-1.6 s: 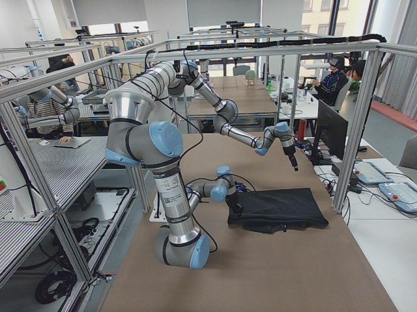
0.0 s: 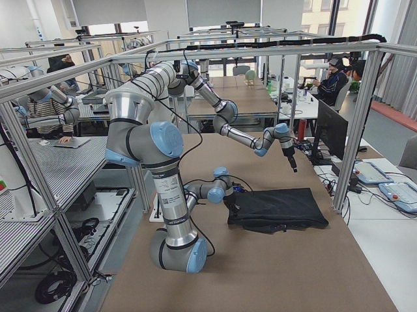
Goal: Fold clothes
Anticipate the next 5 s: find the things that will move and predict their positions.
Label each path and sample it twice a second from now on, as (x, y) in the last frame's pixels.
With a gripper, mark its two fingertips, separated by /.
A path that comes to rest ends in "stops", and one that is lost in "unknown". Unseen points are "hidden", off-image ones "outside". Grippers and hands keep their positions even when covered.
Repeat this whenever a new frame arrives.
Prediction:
left gripper: (235, 216)/(236, 214) (236, 219)/(237, 217) (237, 222)/(239, 220) (242, 226)/(244, 224) (249, 230)/(250, 228) (254, 237)/(256, 235) (259, 239)/(260, 237) (264, 236)/(265, 234) (270, 239)/(272, 237) (277, 241)/(279, 239) (282, 243)/(284, 241)

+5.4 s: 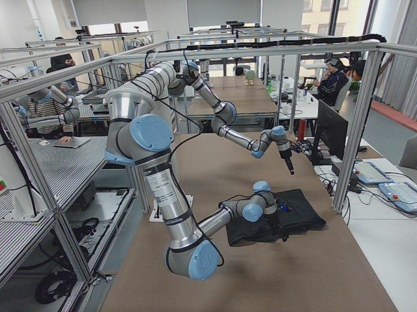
black shirt: (272, 216) (272, 216) (271, 218) (270, 219) (269, 221) (268, 223) stops
left gripper: (283, 241)/(285, 239) (274, 230)/(276, 228) (270, 231)/(272, 229) (267, 234)/(269, 232) (265, 236)/(267, 234) (268, 234)/(270, 232) (276, 236)/(278, 234) (289, 242)/(291, 240) (295, 238)/(296, 236) (296, 241)/(298, 239) (302, 255)/(304, 253)

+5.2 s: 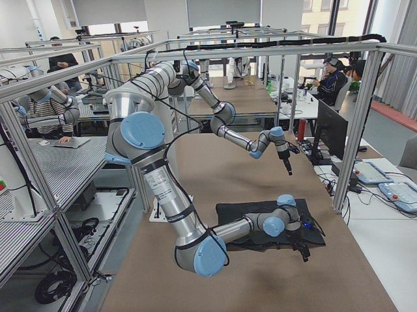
black shirt: (268, 224) (268, 224) (268, 224) (268, 224) (268, 224) (267, 222) (265, 218) (263, 214) stops
left gripper: (305, 261)/(307, 259) (296, 252)/(298, 250) (287, 243)/(290, 241) (278, 234)/(281, 232) (278, 233)/(280, 231) (278, 233)/(280, 231) (278, 233)/(280, 231) (277, 233)/(279, 231) (270, 229)/(273, 227) (262, 222)/(264, 221) (257, 219)/(259, 217)
right gripper: (290, 175)/(292, 175) (278, 181)/(280, 180) (265, 186)/(267, 186) (253, 192)/(255, 191) (251, 198)/(253, 197) (251, 197)/(253, 196) (251, 193)/(253, 192) (251, 188)/(253, 188) (242, 186)/(245, 185) (229, 185)/(234, 183) (221, 187)/(226, 184)

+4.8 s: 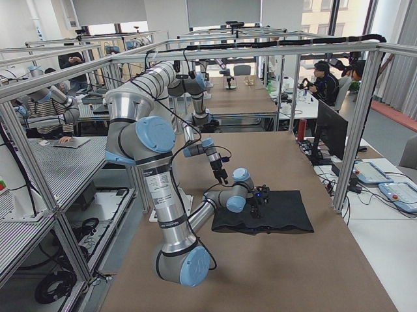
left gripper: (257, 218)/(259, 217) (257, 219)/(259, 218) (256, 220)/(258, 218) (256, 220)/(258, 218) (251, 221)/(253, 216) (244, 224)/(246, 219) (236, 228)/(239, 221) (229, 231)/(231, 224) (225, 230)/(227, 224) (222, 227)/(224, 224) (218, 221)/(220, 219)
right gripper: (222, 185)/(227, 183) (219, 189)/(225, 187) (218, 193)/(223, 191) (218, 194)/(223, 192) (218, 194)/(223, 192) (218, 194)/(223, 192) (218, 194)/(223, 192) (218, 194)/(223, 192) (218, 194)/(223, 192) (219, 193)/(222, 191) (220, 187)/(222, 185)

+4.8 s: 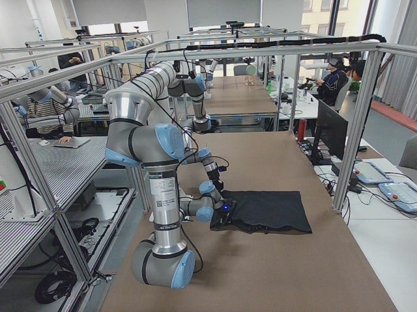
black shirt: (260, 212) (254, 211) (248, 209) (252, 211) (256, 214) (261, 216) (266, 216) stops
left gripper: (220, 226)/(222, 224) (216, 215)/(218, 214) (212, 205)/(214, 204) (224, 210)/(226, 209) (239, 219)/(241, 217) (255, 227)/(257, 225) (268, 221)/(270, 217) (264, 219)/(266, 213) (250, 218)/(252, 213) (256, 223)/(258, 218) (269, 224)/(271, 220)
right gripper: (220, 192)/(222, 191) (221, 180)/(223, 179) (223, 168)/(225, 166) (237, 171)/(239, 170) (253, 178)/(255, 177) (269, 185)/(271, 183) (273, 185)/(275, 183) (274, 184)/(276, 182) (273, 182)/(275, 180) (272, 181)/(275, 180) (270, 183)/(272, 181)

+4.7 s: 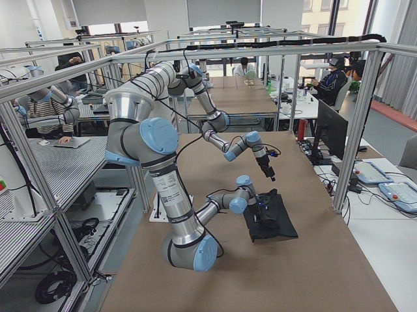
left gripper: (257, 224)/(259, 220) (274, 224)/(277, 220) (292, 223)/(294, 220) (302, 223)/(304, 221) (300, 224)/(302, 222) (298, 224)/(300, 223) (298, 236)/(300, 234) (299, 258)/(301, 256) (307, 290)/(311, 287) outside outside
right gripper: (272, 181)/(274, 180) (268, 183)/(270, 182) (264, 185)/(266, 184) (266, 186)/(268, 185) (277, 186)/(279, 185) (287, 185)/(289, 184) (289, 179)/(291, 178) (282, 166)/(284, 165) (270, 144)/(272, 143) (259, 126)/(261, 125) (250, 114)/(253, 113)

